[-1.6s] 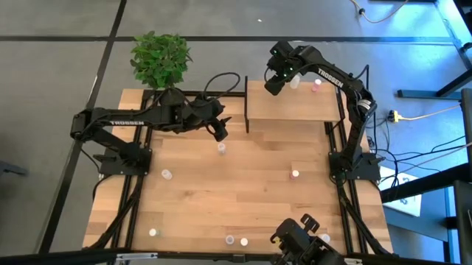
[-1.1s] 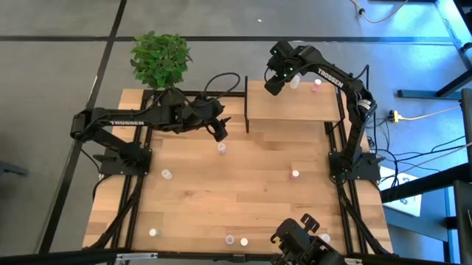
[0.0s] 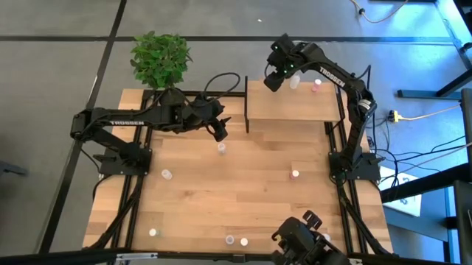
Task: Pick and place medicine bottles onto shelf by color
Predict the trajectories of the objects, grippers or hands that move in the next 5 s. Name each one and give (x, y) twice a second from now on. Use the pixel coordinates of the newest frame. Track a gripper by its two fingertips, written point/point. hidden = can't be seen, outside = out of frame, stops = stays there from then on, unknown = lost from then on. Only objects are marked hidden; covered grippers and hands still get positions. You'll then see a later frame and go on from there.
robot's left gripper: (225, 108)/(231, 118) (225, 108)/(230, 118) (225, 114)/(230, 124) (223, 125)/(228, 136) (213, 139)/(217, 150) (214, 143)/(215, 154) (216, 144)/(218, 155) (202, 148)/(206, 158) (213, 147)/(217, 155) (213, 149)/(219, 156) (215, 148)/(221, 155)
robot's right gripper: (273, 79)/(278, 74) (276, 68)/(282, 62) (282, 88)/(285, 79) (298, 130)/(294, 120) (287, 149)/(283, 140) (271, 156)/(268, 147) (269, 157)/(266, 148) (269, 157)/(266, 148) (269, 157)/(266, 148) (267, 151)/(265, 143) (266, 151)/(264, 142)

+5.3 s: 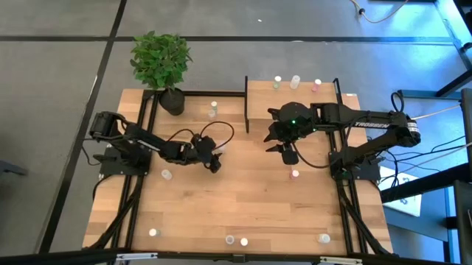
robot's left gripper: (216, 146)/(222, 154) (216, 145)/(220, 154) (219, 140)/(222, 149) (220, 140)/(223, 150) (221, 142)/(224, 151) (220, 140)/(223, 149) (224, 136)/(227, 145) (222, 135)/(225, 144) (224, 139)/(228, 148) (221, 140)/(226, 148) (221, 140)/(223, 149)
robot's right gripper: (266, 151)/(264, 142) (266, 151)/(264, 142) (266, 150)/(264, 141) (266, 150)/(264, 141) (276, 145)/(274, 135) (274, 143)/(272, 133) stops

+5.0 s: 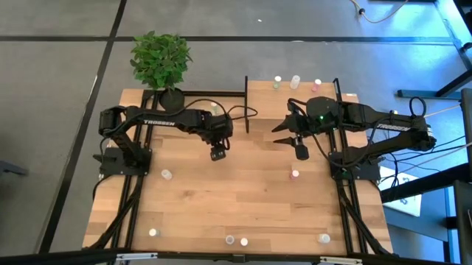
robot's left gripper: (221, 140)/(223, 149) (222, 141)/(223, 150) (222, 139)/(224, 152) (223, 142)/(224, 154) (223, 141)/(224, 154) (223, 142)/(224, 153) (223, 146)/(224, 156) (224, 146)/(225, 153) (223, 147)/(224, 153) (221, 142)/(222, 147) (227, 121)/(229, 127)

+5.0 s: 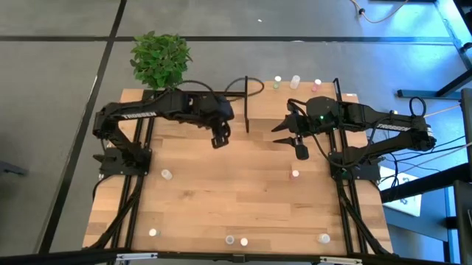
clear medicine bottle: hidden hidden hidden (258, 111) (260, 127) hidden hidden hidden hidden (255, 160) (255, 160)
robot's left gripper: (227, 121)/(229, 127) (244, 97)/(246, 104) (256, 95)/(258, 102) (260, 105)/(261, 111) (261, 128)/(262, 135) (259, 147)/(259, 153) (258, 154)/(258, 160) (257, 157)/(257, 162) (257, 158)/(257, 164) (256, 157)/(257, 166) (257, 153)/(258, 167)
robot's right gripper: (273, 141)/(272, 132) (276, 128)/(277, 119) (280, 117)/(283, 107) (280, 119)/(282, 109) (284, 122)/(286, 113) (284, 138)/(284, 128) (291, 151)/(289, 142) stops

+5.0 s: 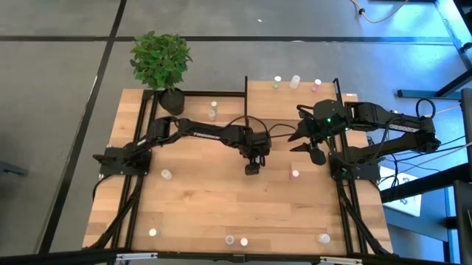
robot's left gripper: (257, 153)/(258, 167) (254, 148)/(255, 162) (241, 134)/(244, 151) (230, 129)/(234, 146) (227, 129)/(233, 146) (225, 127)/(231, 144) stops
robot's right gripper: (290, 151)/(288, 142) (289, 150)/(287, 141) (290, 152)/(287, 143) (289, 152)/(286, 143) (286, 152)/(284, 144) (278, 147)/(277, 139) (268, 158)/(266, 149) (267, 159)/(265, 150) (266, 162)/(263, 150) (260, 165)/(257, 154) (256, 163)/(253, 152)

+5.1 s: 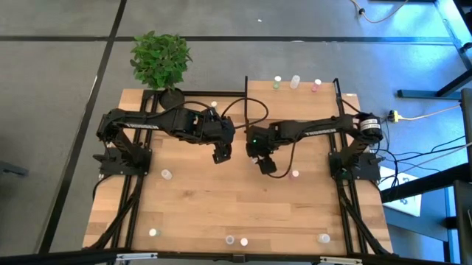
clear medicine bottle: (255, 160) (255, 160) (255, 160) (255, 160) (258, 153) (265, 135) hidden hidden hidden (260, 81) (260, 81)
robot's left gripper: (224, 127)/(230, 144) (224, 127)/(230, 145) (224, 127)/(230, 145) (224, 127)/(230, 145) (224, 127)/(230, 145) (224, 127)/(229, 145) (222, 120)/(230, 137) (218, 108)/(229, 123) (218, 107)/(229, 121) (218, 107)/(229, 121) (215, 97)/(229, 109)
robot's right gripper: (256, 164)/(253, 153) (256, 166)/(253, 155) (255, 166)/(253, 155) (255, 163)/(254, 157) (258, 164)/(257, 157) (262, 147)/(263, 140) (270, 110)/(273, 103) (264, 94)/(267, 87) (259, 85)/(263, 79) (260, 89)/(263, 83) (259, 89)/(263, 83)

